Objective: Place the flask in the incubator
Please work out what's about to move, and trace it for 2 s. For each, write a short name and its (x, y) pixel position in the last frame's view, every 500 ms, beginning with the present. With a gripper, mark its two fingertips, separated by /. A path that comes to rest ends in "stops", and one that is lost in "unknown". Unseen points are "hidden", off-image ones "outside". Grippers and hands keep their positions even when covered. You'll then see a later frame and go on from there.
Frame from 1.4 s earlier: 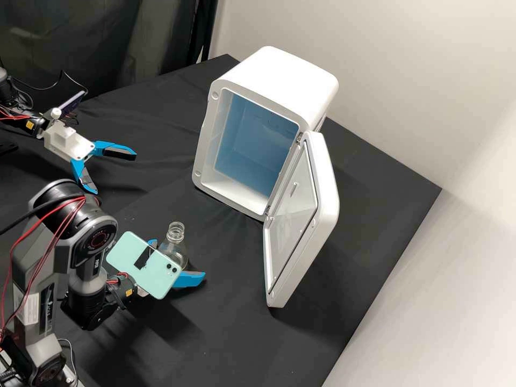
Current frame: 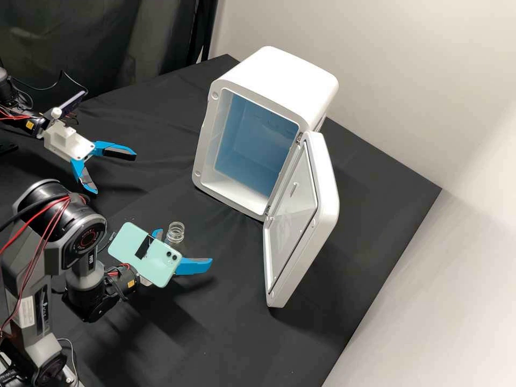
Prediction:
right gripper: (162, 230)/(212, 260) (162, 228)/(212, 258) (164, 228)/(211, 255) (167, 229)/(208, 252) (172, 231)/(204, 249)

